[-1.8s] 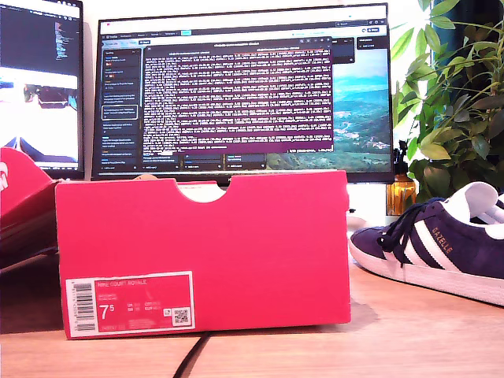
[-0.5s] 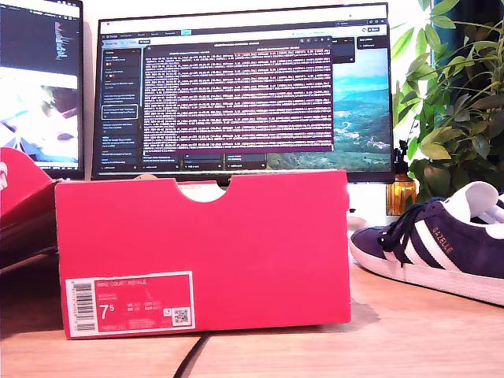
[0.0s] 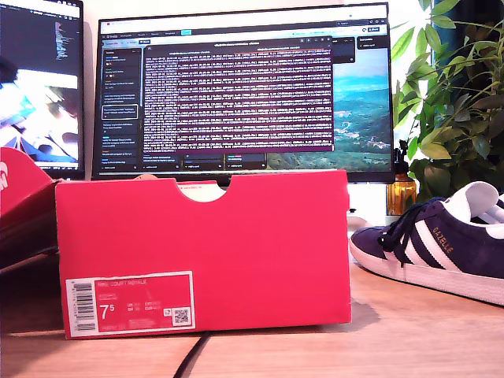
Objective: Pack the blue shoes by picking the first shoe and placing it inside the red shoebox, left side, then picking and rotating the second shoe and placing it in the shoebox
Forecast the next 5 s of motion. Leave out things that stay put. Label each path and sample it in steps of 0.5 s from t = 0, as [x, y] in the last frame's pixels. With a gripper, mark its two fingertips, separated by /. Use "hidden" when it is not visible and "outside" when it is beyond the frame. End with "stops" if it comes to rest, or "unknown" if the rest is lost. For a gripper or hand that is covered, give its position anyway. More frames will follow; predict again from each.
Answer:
navy sneaker with white stripes: [445, 246] [445, 246] [445, 246] [445, 246] [443, 246] [443, 246] [445, 247] [445, 247] [444, 228] [409, 165] [311, 98]
left gripper: outside outside [69, 276]/[61, 254] [79, 272]/[72, 255] [88, 268]/[83, 257] [88, 268]/[83, 257] [88, 268]/[83, 257] [86, 270]/[82, 259] stops
right gripper: outside outside [470, 177]/[488, 170] [475, 204]/[492, 193] [476, 232]/[495, 220] [473, 233]/[496, 224] [478, 234]/[500, 224] [478, 245]/[497, 231] [452, 243]/[466, 225] [377, 157]/[397, 148] [290, 60]/[313, 66]

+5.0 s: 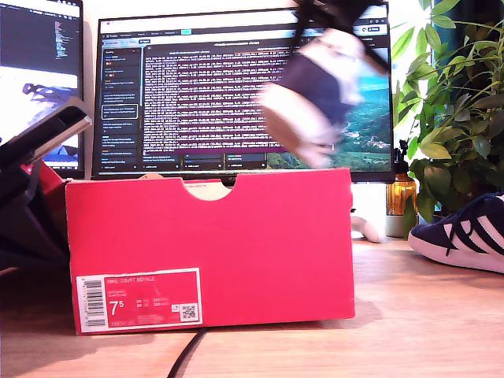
navy sneaker with white stripes: [311, 98] [225, 97] [201, 164] [197, 188] [193, 213] [191, 232] stops
left gripper: [86, 272]/[81, 261] [83, 274]/[79, 263] [83, 274]/[78, 263] [80, 278]/[76, 267] [78, 281]/[74, 270] stops
right gripper: [290, 60]/[313, 66] [198, 61]/[219, 71] [170, 147]/[189, 154] [188, 125]/[217, 138] [206, 103]/[244, 123] [250, 99]/[293, 118] [376, 150]/[415, 141] [428, 139]/[488, 134] outside outside outside

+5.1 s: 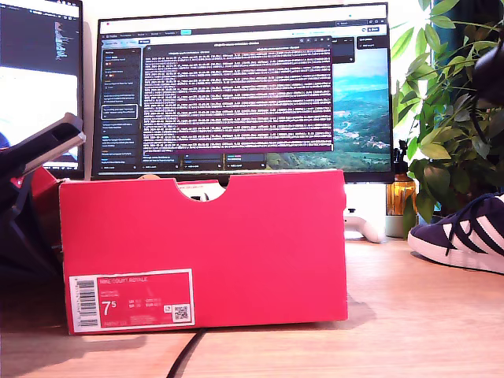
navy sneaker with white stripes: [475, 235] [471, 227] [446, 191] [412, 140] [324, 101] [263, 103] [256, 158] [267, 194] [266, 214] hidden hidden
right gripper: outside outside outside [471, 120]/[482, 118] [375, 79]/[385, 80] [298, 78]/[308, 81] [269, 132]/[279, 135] [267, 171]/[277, 174] [263, 190]/[273, 191] [265, 185]/[272, 186] [266, 181]/[271, 180]

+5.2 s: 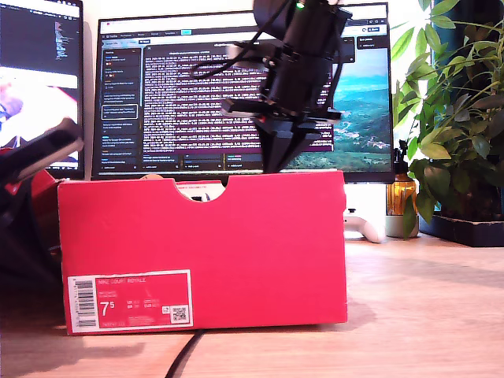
navy sneaker with white stripes: [191, 232] [177, 232] [164, 231] hidden hidden hidden hidden hidden hidden hidden hidden
red shoebox: [198, 250] [183, 250] [169, 250] [155, 252] [150, 253] stops
left gripper: [72, 291]/[68, 280] [45, 239]/[39, 230] [18, 186]/[9, 180] [51, 125]/[46, 117] outside outside outside outside outside outside outside
right gripper: [266, 179]/[271, 178] [331, 194]/[337, 193] [396, 209]/[404, 207] [431, 168]/[439, 168] outside outside outside outside outside outside outside

